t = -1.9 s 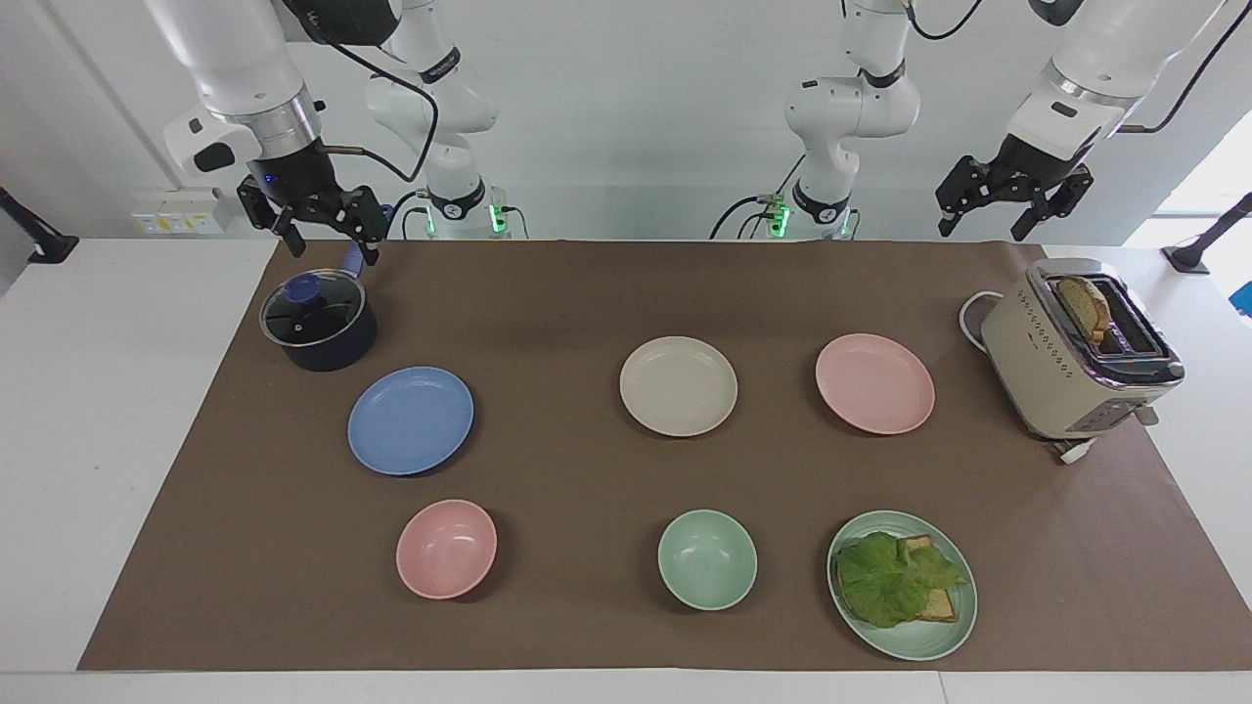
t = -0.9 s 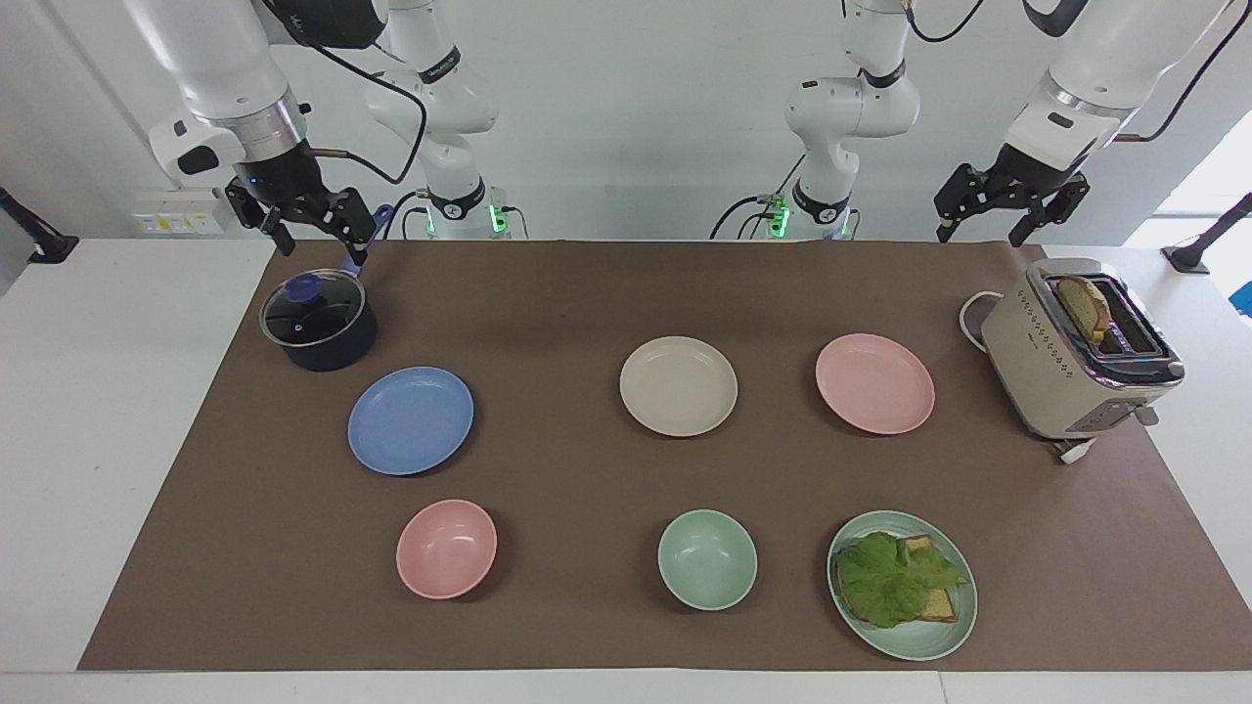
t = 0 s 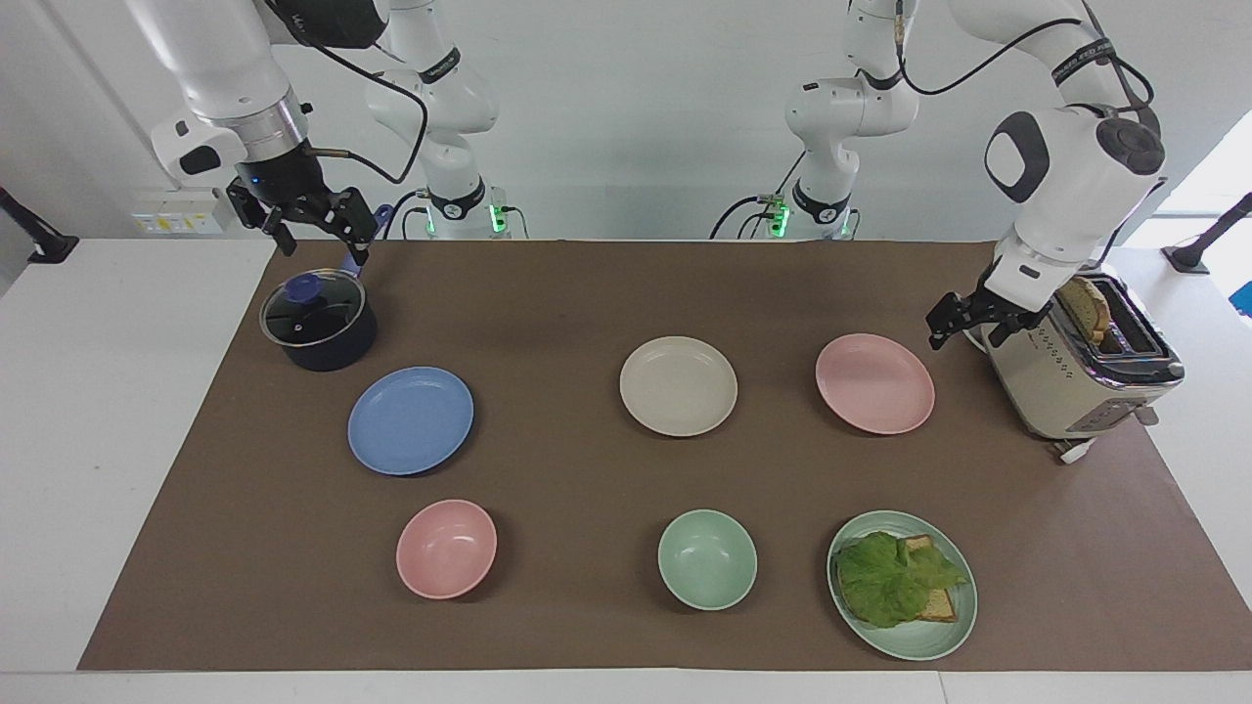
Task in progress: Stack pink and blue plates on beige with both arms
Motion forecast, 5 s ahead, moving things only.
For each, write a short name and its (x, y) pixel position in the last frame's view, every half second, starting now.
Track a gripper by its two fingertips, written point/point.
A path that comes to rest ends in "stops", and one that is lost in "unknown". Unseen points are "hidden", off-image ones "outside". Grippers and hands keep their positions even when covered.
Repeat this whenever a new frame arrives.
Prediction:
pink plate: (874, 383) (874, 383) (874, 383) (874, 383) (870, 384) (881, 378) (828, 361) (713, 361) (676, 366) (678, 372) (686, 377)
robot's left gripper: (939, 345)/(994, 342) (913, 378)/(963, 374) (908, 387)/(957, 385) (905, 387)/(946, 386) (923, 389)/(927, 389) (946, 380)/(949, 380) (899, 353)/(901, 353) (751, 353)/(754, 354) (731, 360)/(733, 360) (732, 368)/(734, 368) (740, 372)/(743, 372)

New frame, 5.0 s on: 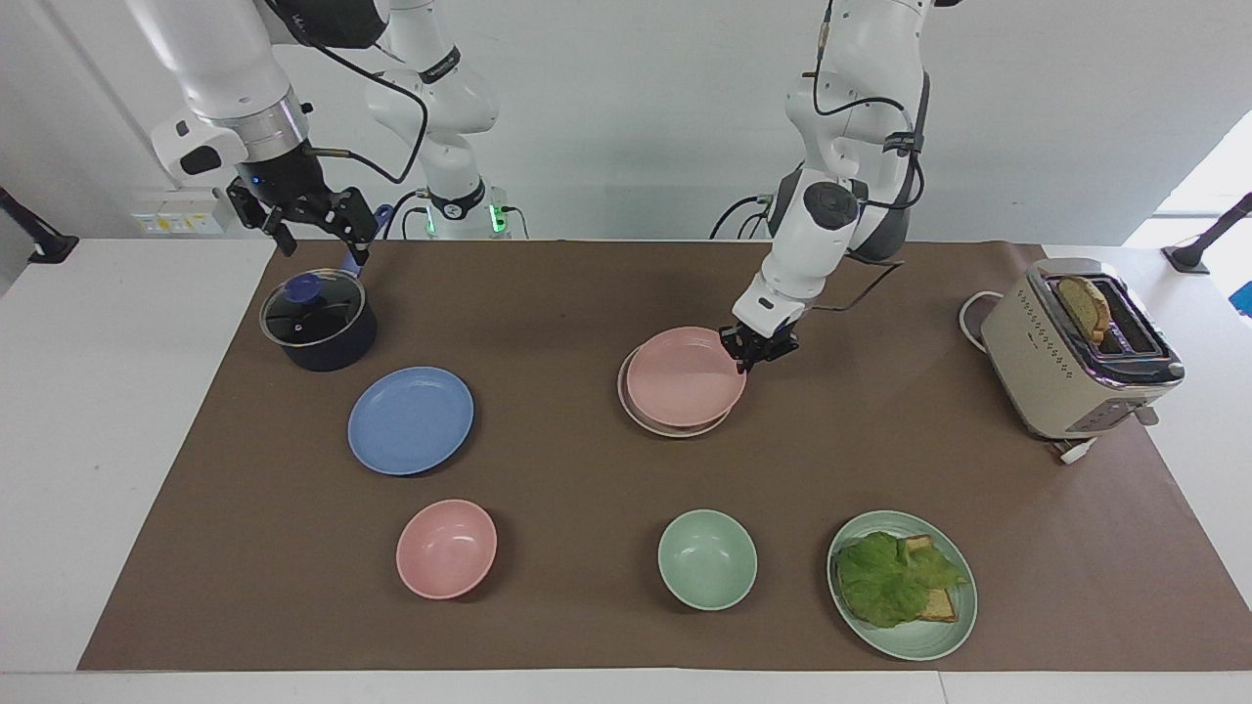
robot's left gripper: (740, 372)/(743, 372) (742, 375)/(745, 375) (740, 375)/(744, 375) (729, 375)/(771, 377) (810, 367)/(863, 367) (906, 333)/(966, 334) (944, 275)/(1010, 277) (949, 250)/(1017, 252) (947, 233)/(1017, 236) stops
robot's right gripper: (293, 250)/(361, 259) (293, 250)/(361, 259) (293, 250)/(361, 259) (294, 250)/(361, 259) (295, 250)/(362, 259) (285, 257)/(352, 267) (273, 282)/(339, 292) (296, 363)/(356, 370) (320, 410)/(366, 414) (344, 417)/(379, 420) (354, 418)/(372, 419)

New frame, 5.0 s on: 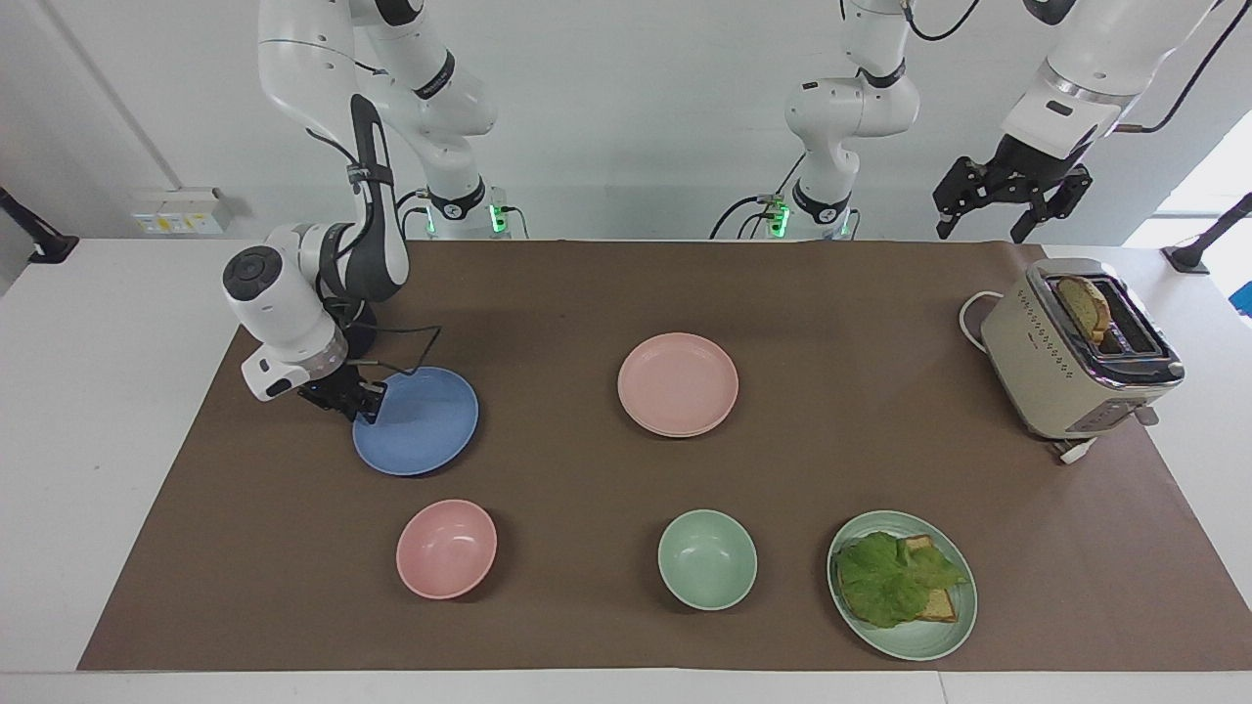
blue plate: (415, 420) (407, 420) (477, 391) (589, 386) (660, 387) (683, 375) stops
robot's right gripper: (354, 418)/(370, 419) (347, 416)/(349, 416) (416, 390)/(419, 390) (528, 384)/(531, 384) (601, 380)/(603, 380) (623, 365)/(625, 365) (618, 367)/(621, 368) (608, 372)/(631, 373) (503, 362)/(554, 370) (362, 267)/(421, 279) (300, 216)/(368, 229)

